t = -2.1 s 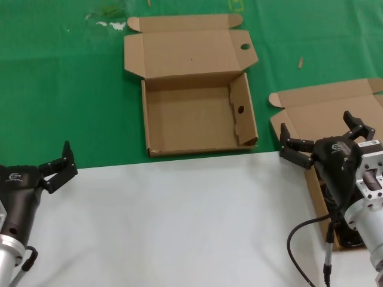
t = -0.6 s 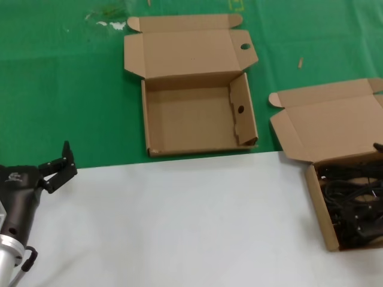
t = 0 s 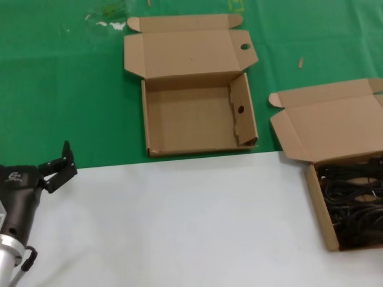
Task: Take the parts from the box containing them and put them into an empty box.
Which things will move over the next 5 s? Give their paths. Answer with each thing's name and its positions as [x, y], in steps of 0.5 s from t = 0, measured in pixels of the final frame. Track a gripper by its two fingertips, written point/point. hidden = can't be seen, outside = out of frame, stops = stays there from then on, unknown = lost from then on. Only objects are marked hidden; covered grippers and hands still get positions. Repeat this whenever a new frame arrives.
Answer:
coiled black power cable: [376, 222] [376, 222] [376, 222] [376, 222] [376, 221] [376, 219] [376, 218] [377, 202] [304, 148] [226, 114] [195, 105]
robot's right gripper: [369, 232]/[361, 166] outside outside/[381, 166] outside outside outside outside outside [314, 150]/[312, 140] [232, 115]/[229, 106] [204, 106]/[201, 98]

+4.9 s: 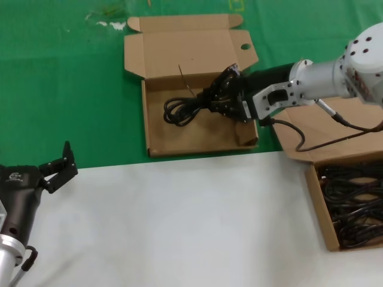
coiled black power cable: [196, 105] [193, 105] [190, 117] stops
robot's right gripper: [206, 105]/[203, 97] [204, 107]/[200, 97] [206, 111]/[199, 92] [213, 121]/[199, 81] [217, 126]/[199, 75] [203, 130]/[199, 73] [198, 130]/[214, 74] [210, 127]/[246, 80] [239, 125]/[291, 93] [280, 126]/[340, 112] [283, 126]/[344, 114]

